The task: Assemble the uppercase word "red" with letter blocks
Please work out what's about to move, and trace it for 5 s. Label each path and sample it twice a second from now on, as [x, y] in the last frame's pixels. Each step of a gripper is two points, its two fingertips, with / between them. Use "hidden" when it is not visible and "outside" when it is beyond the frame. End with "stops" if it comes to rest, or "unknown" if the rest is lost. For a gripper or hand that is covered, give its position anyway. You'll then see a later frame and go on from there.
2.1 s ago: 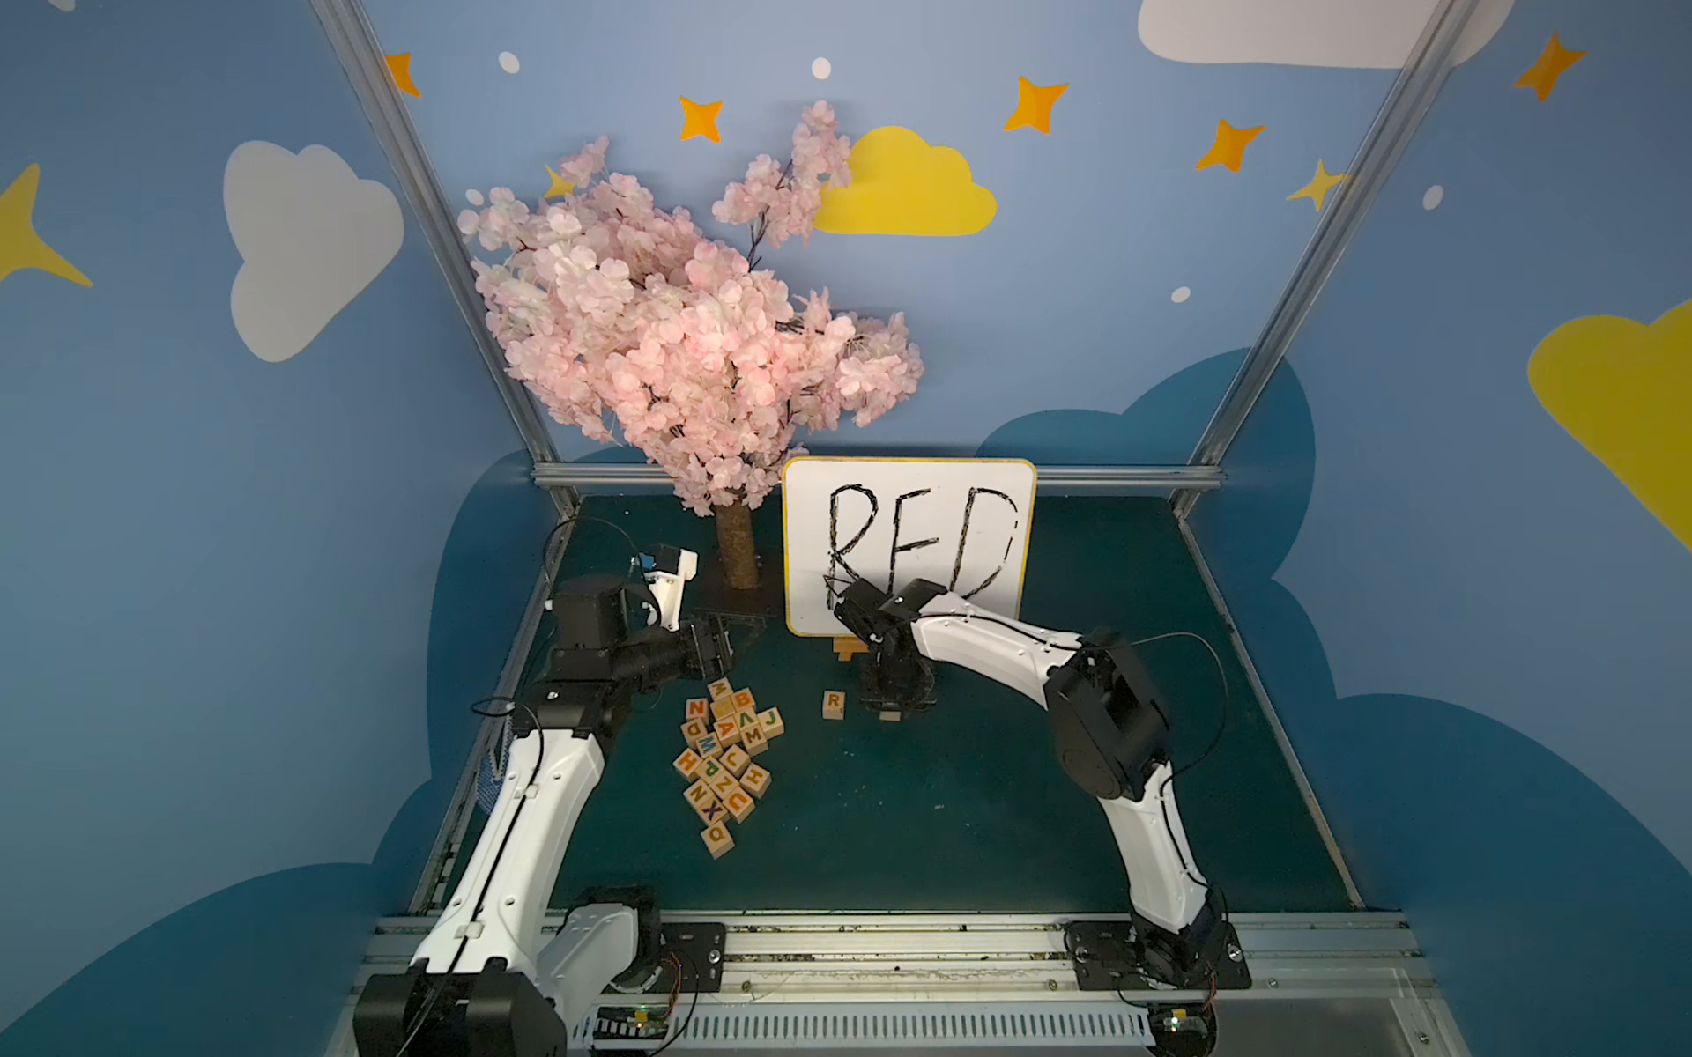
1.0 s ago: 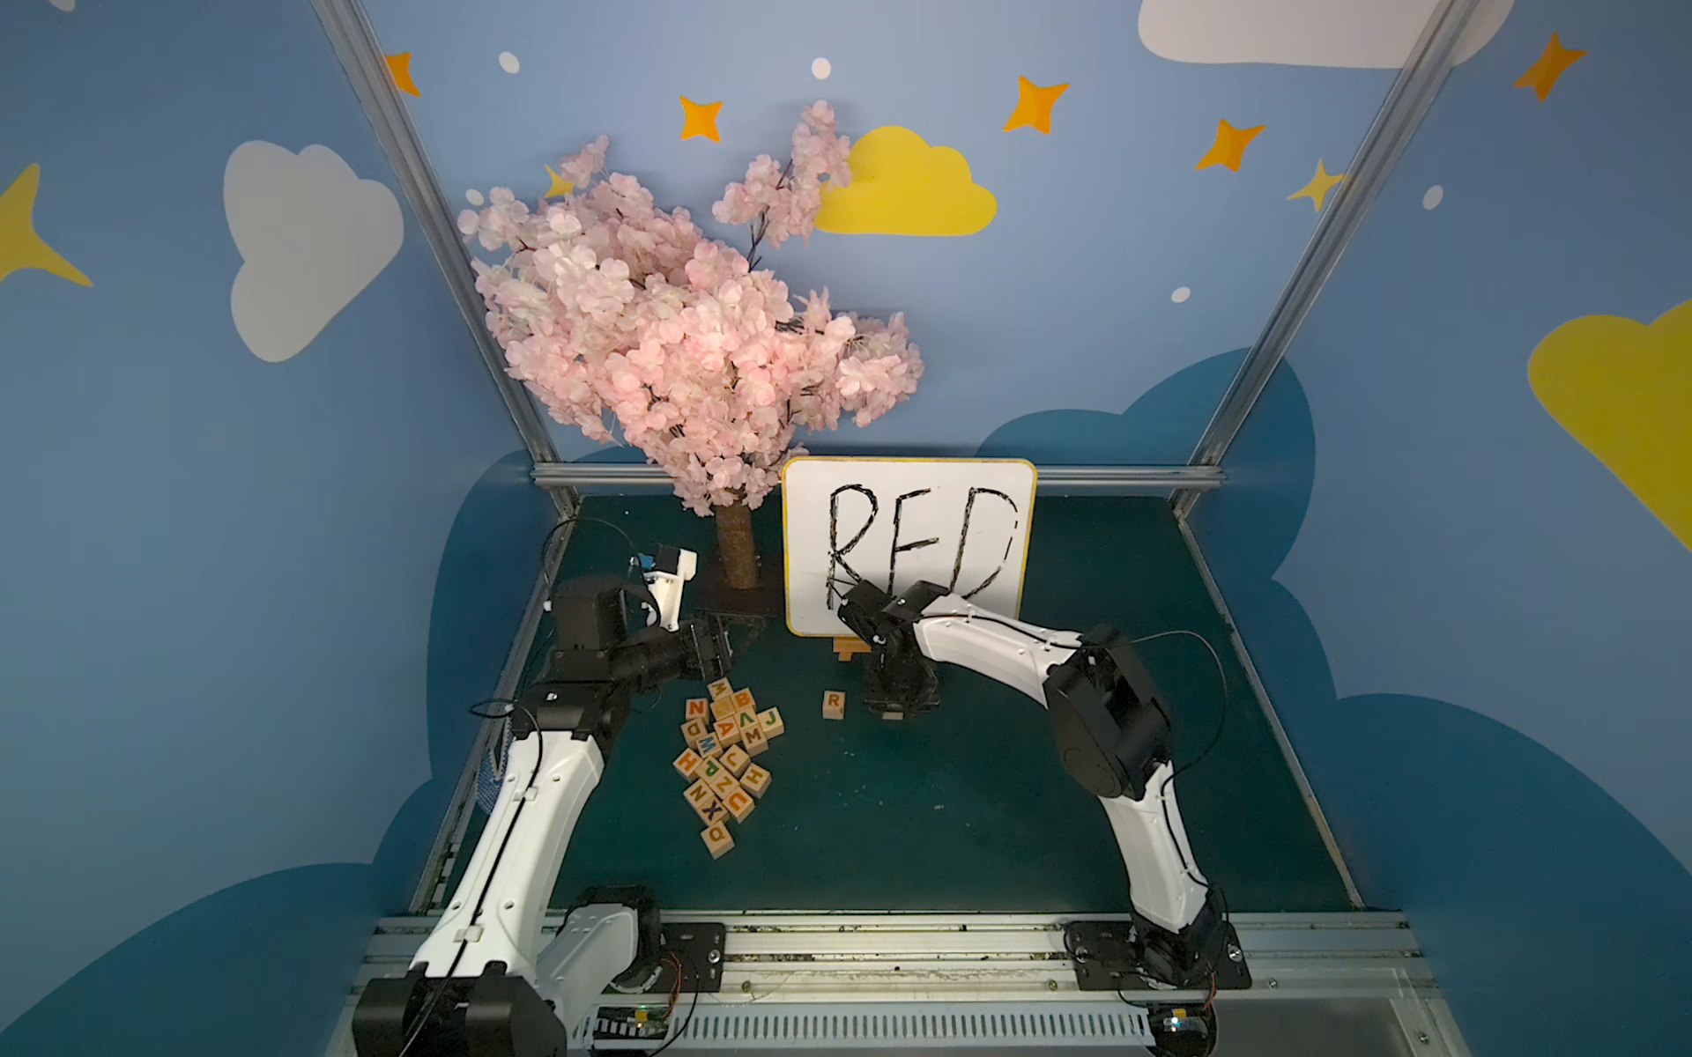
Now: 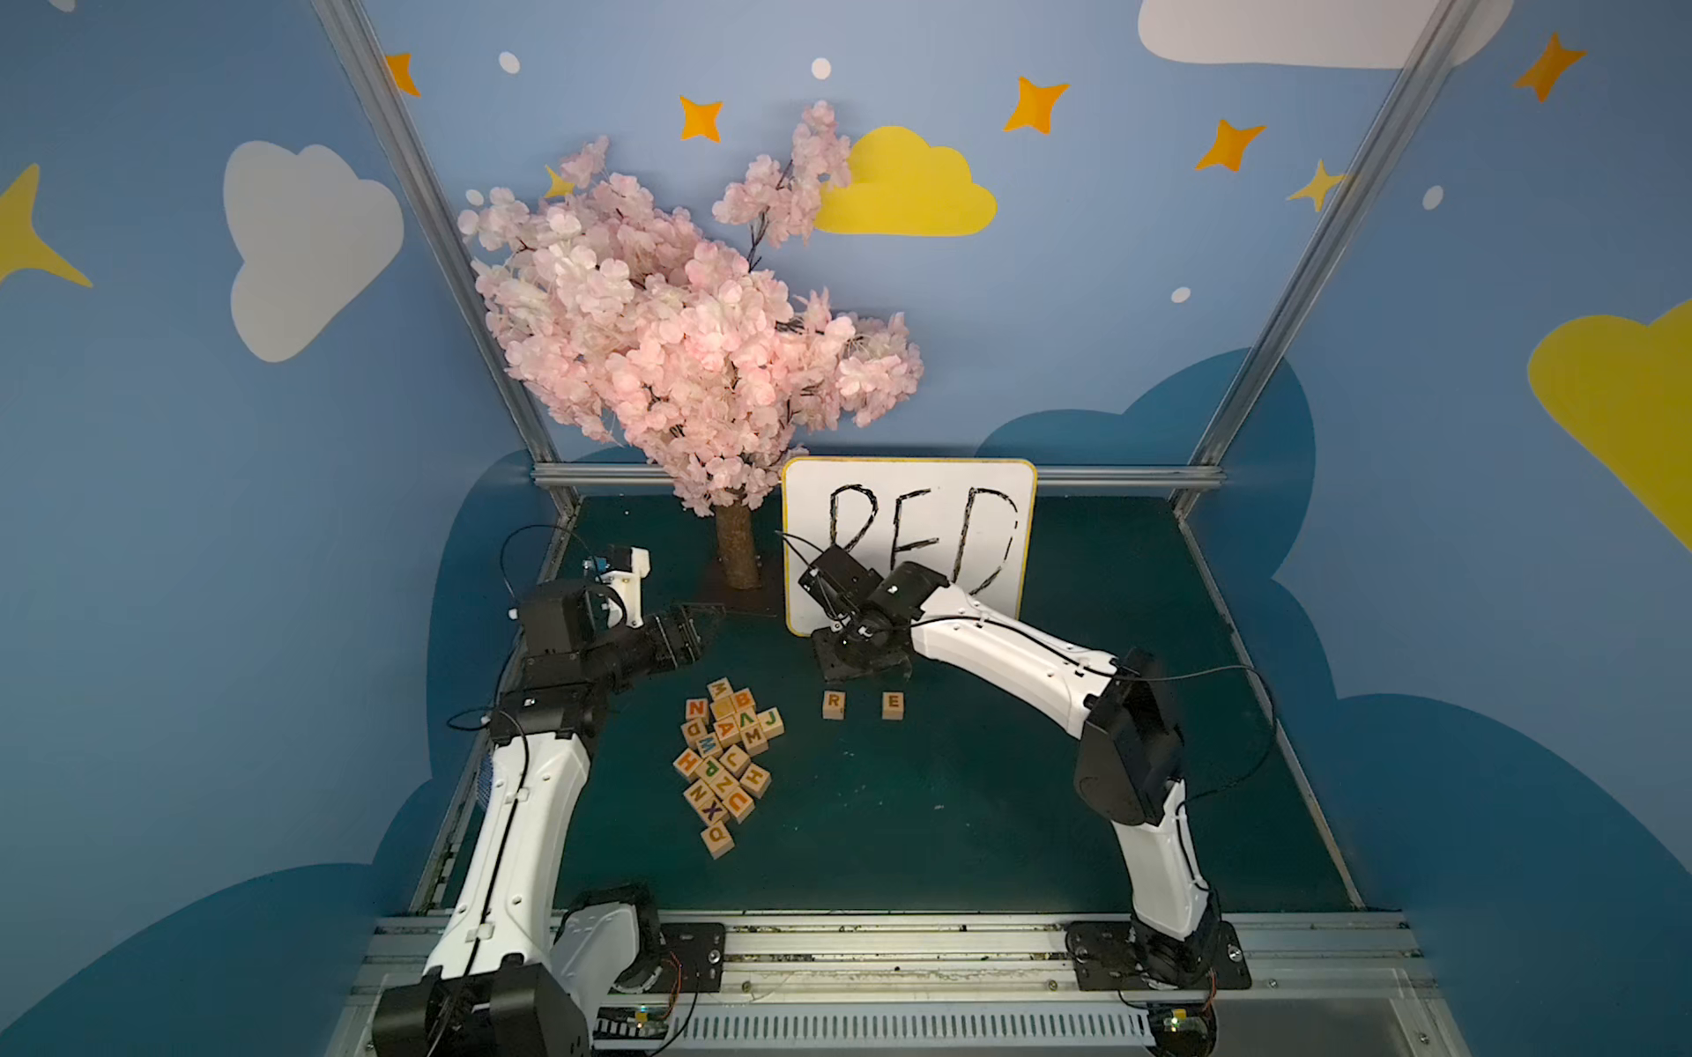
left gripper: [724, 608]/[724, 613] [662, 598]/[663, 603] [611, 589]/[613, 595] stops
right gripper: [830, 682]/[872, 682] [758, 704]/[796, 691] [695, 729]/[728, 708] [685, 742]/[715, 724] stops

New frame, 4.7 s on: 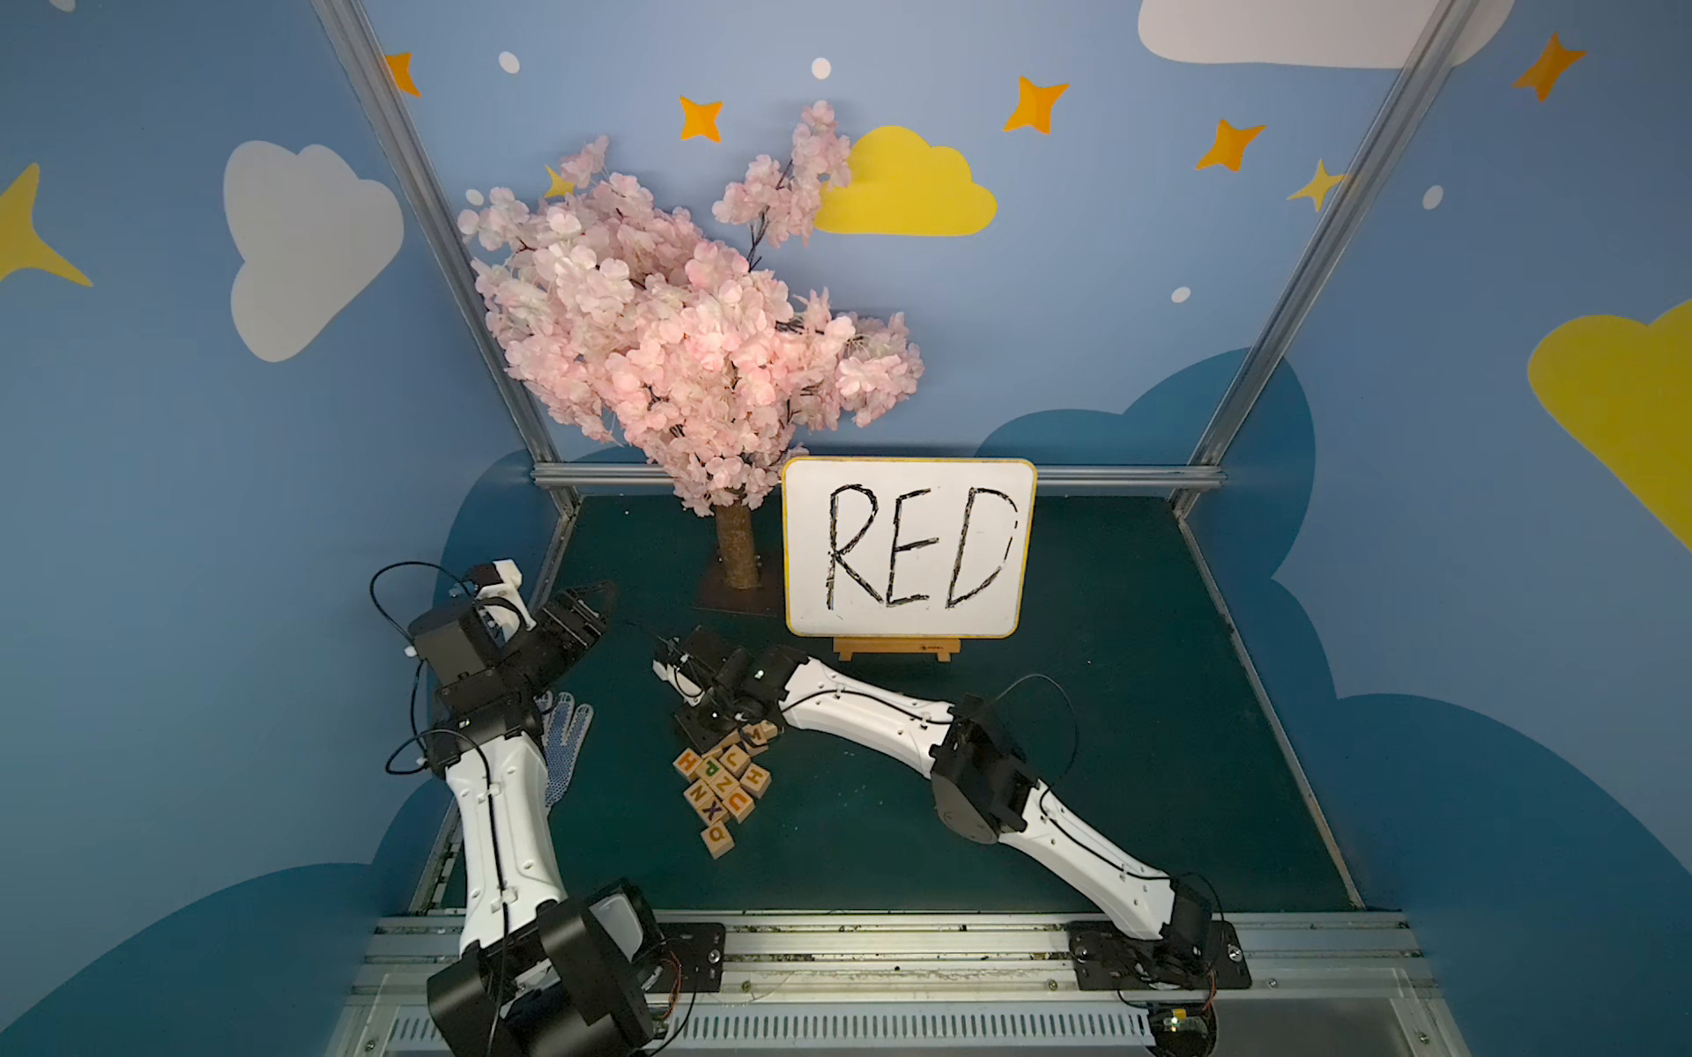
wooden letter D block: hidden hidden hidden hidden hidden [817, 695] [851, 698] hidden hidden hidden hidden
left gripper: [613, 589]/[616, 595] [613, 589]/[616, 595] [613, 589]/[616, 595] [613, 589]/[616, 595] [624, 590]/[627, 595] [666, 593]/[668, 599] [718, 605]/[719, 610] [779, 616]/[779, 621] [809, 617]/[809, 622] stops
right gripper: [682, 743]/[711, 727] [684, 741]/[707, 727] [685, 740]/[706, 727] [686, 738]/[708, 725] [714, 725]/[735, 712] [782, 707]/[803, 696] [843, 704]/[866, 695] [909, 715]/[935, 711] [939, 719]/[965, 718] stops

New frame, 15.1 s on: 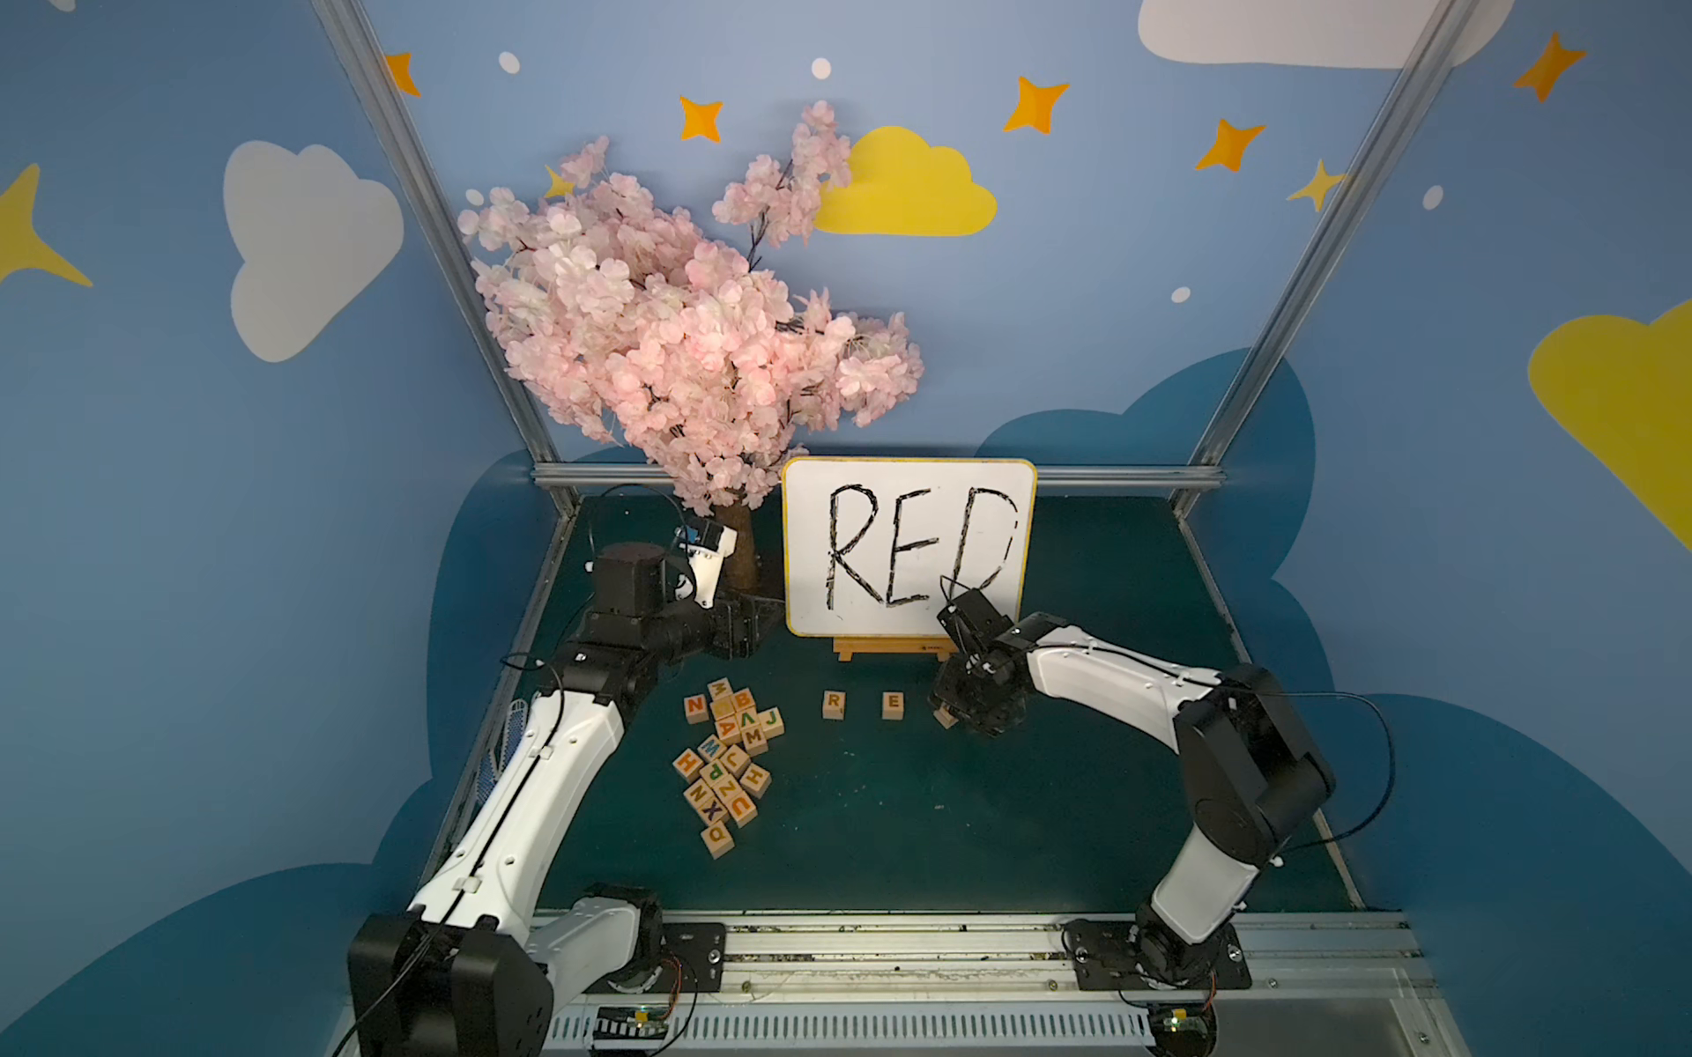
left gripper: [783, 602]/[783, 608] [783, 602]/[783, 608] [783, 602]/[783, 608] [783, 602]/[783, 608] [783, 602]/[783, 608] [783, 602]/[783, 608] [780, 602]/[780, 608] [776, 604]/[776, 610] [740, 623]/[740, 628] [705, 646]/[705, 651] [711, 667]/[711, 672]
right gripper: [939, 703]/[970, 729] [936, 705]/[961, 725] [940, 708]/[964, 720] [946, 703]/[973, 708] [944, 705]/[971, 706] [944, 706]/[970, 706] [942, 706]/[968, 706] [937, 707]/[973, 707] [973, 670]/[1012, 670] [1064, 667]/[1096, 672] [1073, 678]/[1105, 684]

